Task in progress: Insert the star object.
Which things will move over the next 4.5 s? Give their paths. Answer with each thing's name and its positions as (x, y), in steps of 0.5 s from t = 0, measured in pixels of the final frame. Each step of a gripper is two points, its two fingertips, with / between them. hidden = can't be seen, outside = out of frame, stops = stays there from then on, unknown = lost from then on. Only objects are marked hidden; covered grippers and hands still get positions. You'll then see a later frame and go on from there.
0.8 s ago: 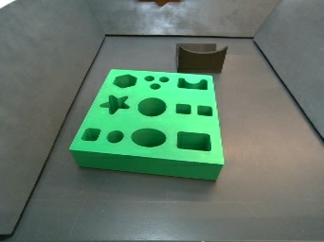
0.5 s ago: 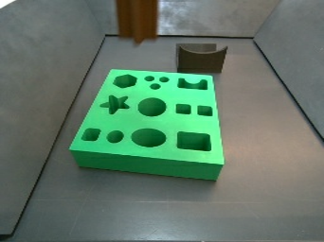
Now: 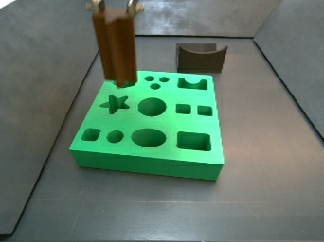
brown star-shaped peg: (116, 47) (115, 59) (113, 71) (113, 79) (115, 80) (117, 81) (119, 84) (117, 90) (120, 93) (124, 94)
green block with shaped holes: (151, 123) (151, 123) (151, 123) (152, 122) (154, 121) (157, 120) (159, 119) (159, 121) (163, 122) (167, 121)
robot gripper: (99, 18)/(130, 19) (99, 32)/(128, 33) (98, 46)/(126, 47) (99, 55)/(126, 56) (102, 57)/(128, 59) (105, 60)/(131, 61) (107, 65)/(132, 66) (103, 74)/(129, 74) (106, 78)/(132, 78) (110, 81)/(136, 80)

